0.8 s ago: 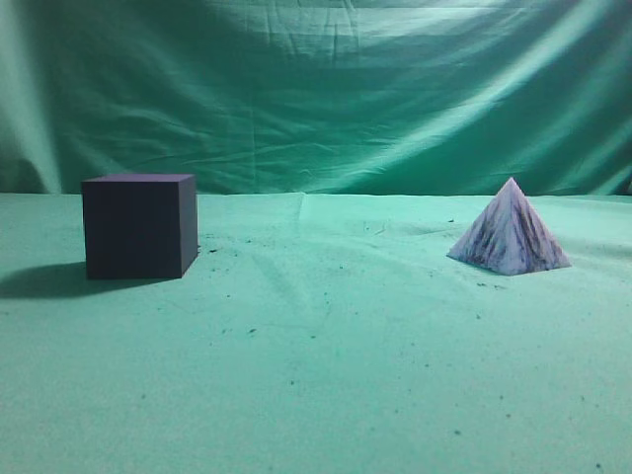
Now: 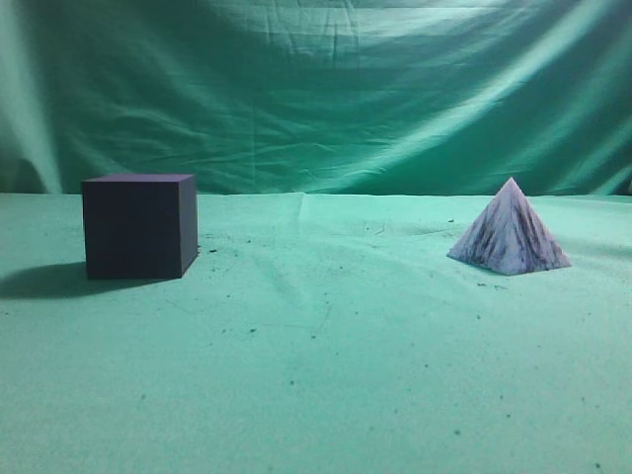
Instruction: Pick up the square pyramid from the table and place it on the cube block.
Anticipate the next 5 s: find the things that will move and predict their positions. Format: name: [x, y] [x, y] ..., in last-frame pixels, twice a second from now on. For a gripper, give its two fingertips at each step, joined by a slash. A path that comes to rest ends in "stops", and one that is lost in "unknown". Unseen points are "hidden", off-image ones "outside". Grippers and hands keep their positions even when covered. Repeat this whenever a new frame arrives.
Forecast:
marbled white square pyramid: [511, 235] [511, 235] [511, 235] [511, 235] [511, 235] [511, 235] [511, 235] [477, 214] [308, 109] [169, 54] [151, 141]
black two-finger gripper: outside outside outside outside [572, 97]/[622, 105] [487, 212]/[573, 211] [490, 246]/[565, 238] [462, 248]/[527, 237] [287, 139]/[360, 138] [142, 79]/[221, 85] [126, 163]/[203, 160]

